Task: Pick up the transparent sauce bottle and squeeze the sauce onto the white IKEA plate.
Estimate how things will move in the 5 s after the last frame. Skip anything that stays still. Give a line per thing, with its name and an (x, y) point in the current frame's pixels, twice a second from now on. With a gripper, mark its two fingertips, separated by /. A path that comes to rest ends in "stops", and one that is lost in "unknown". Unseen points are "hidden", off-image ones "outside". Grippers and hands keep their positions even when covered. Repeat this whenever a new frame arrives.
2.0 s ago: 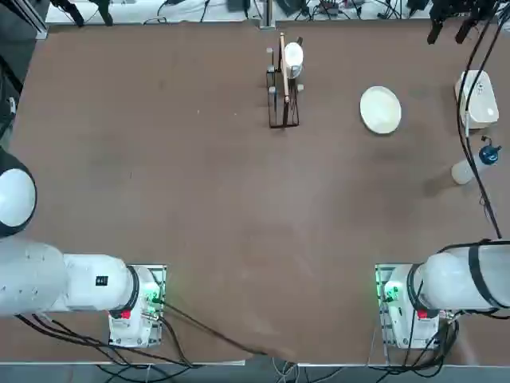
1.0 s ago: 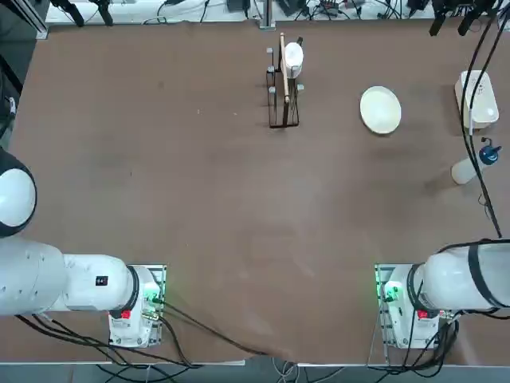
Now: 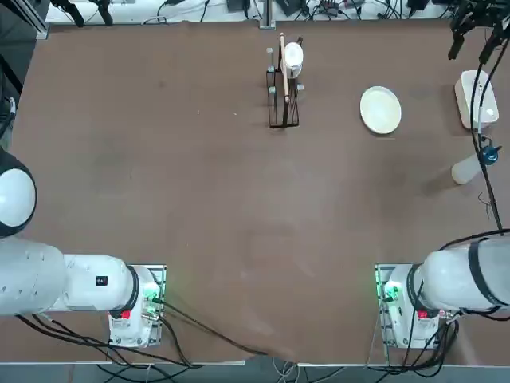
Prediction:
right gripper: (451, 58)/(482, 63) (454, 67)/(483, 73) (457, 76)/(484, 82) (468, 101)/(485, 94) (464, 131)/(477, 118) (469, 153)/(478, 137) (476, 162)/(483, 144) (476, 170)/(480, 149) (479, 176)/(481, 154) (484, 178)/(484, 157) (485, 170)/(484, 152)

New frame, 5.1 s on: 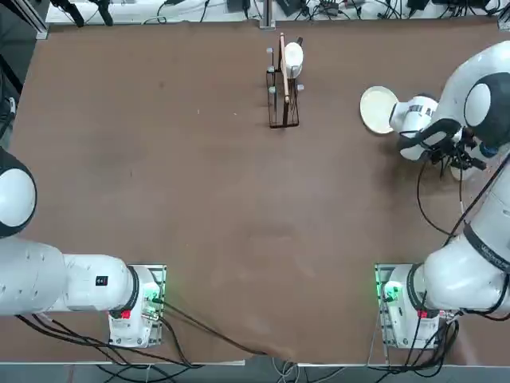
transparent sauce bottle with blue cap: (474, 160) (461, 126) (446, 95) (418, 91) (390, 91) (372, 94) (364, 98) (357, 102) (354, 102) (357, 98) (360, 94)
right gripper: (484, 168)/(484, 150) (472, 132)/(472, 117) (461, 102)/(458, 86) (430, 98)/(427, 83) (400, 97)/(396, 82) (380, 101)/(375, 85) (370, 106)/(366, 89) (360, 110)/(356, 92) (356, 111)/(353, 92) (358, 108)/(356, 89) (360, 105)/(359, 85)

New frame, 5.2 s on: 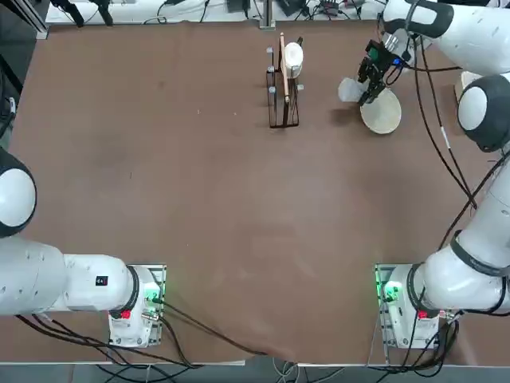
transparent sauce bottle with blue cap: (362, 93) (370, 95) (379, 97) (381, 96) (381, 98) (380, 103) (377, 105) (371, 105) (364, 102) (365, 98) (370, 95)
right gripper: (361, 104)/(360, 83) (371, 106)/(370, 85) (381, 109)/(381, 86) (383, 109)/(383, 86) (382, 112)/(382, 88) (380, 119)/(381, 94) (375, 121)/(376, 95) (369, 121)/(370, 95) (361, 117)/(363, 92) (361, 111)/(364, 87) (367, 109)/(370, 85)

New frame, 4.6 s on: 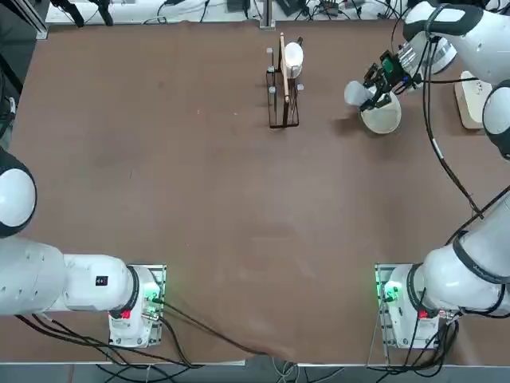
transparent sauce bottle with blue cap: (366, 97) (371, 95) (372, 94) (375, 91) (376, 97) (375, 100) (375, 92) (386, 87) (403, 91) (423, 101) (452, 128)
right gripper: (362, 109)/(365, 85) (368, 109)/(372, 85) (368, 108)/(373, 84) (373, 105)/(374, 81) (377, 109)/(374, 89) (379, 110)/(374, 91) (382, 99)/(377, 82) (395, 93)/(390, 76) (413, 96)/(410, 80) (434, 106)/(433, 90) (463, 132)/(462, 116)

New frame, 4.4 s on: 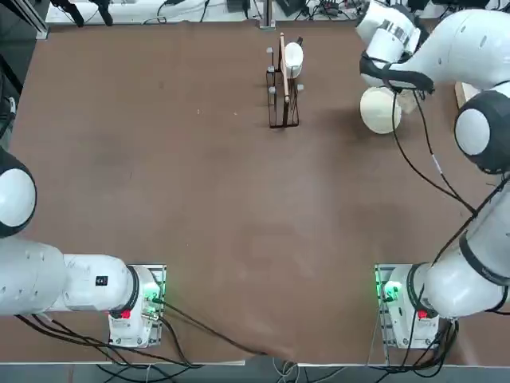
transparent sauce bottle with blue cap: (416, 95) (445, 121) (473, 147) (486, 160) (482, 160) (478, 160) (474, 160) (471, 160) stops
right gripper: (426, 99)/(426, 83) (456, 125)/(455, 109) (486, 152)/(484, 135) (498, 165)/(496, 149) (494, 166)/(492, 149) (490, 166)/(488, 149) (487, 167)/(484, 149) (483, 167)/(481, 148) (479, 169)/(480, 148) (476, 170)/(478, 147) (467, 162)/(470, 139)

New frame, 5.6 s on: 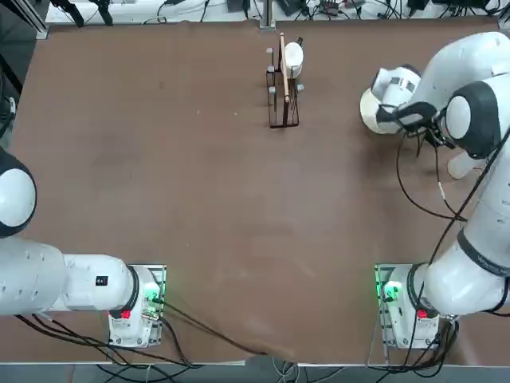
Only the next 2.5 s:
right gripper: (453, 147)/(457, 125) (434, 124)/(437, 101) (423, 106)/(426, 84) (424, 85)/(436, 73) (425, 64)/(447, 63) (426, 49)/(454, 55)

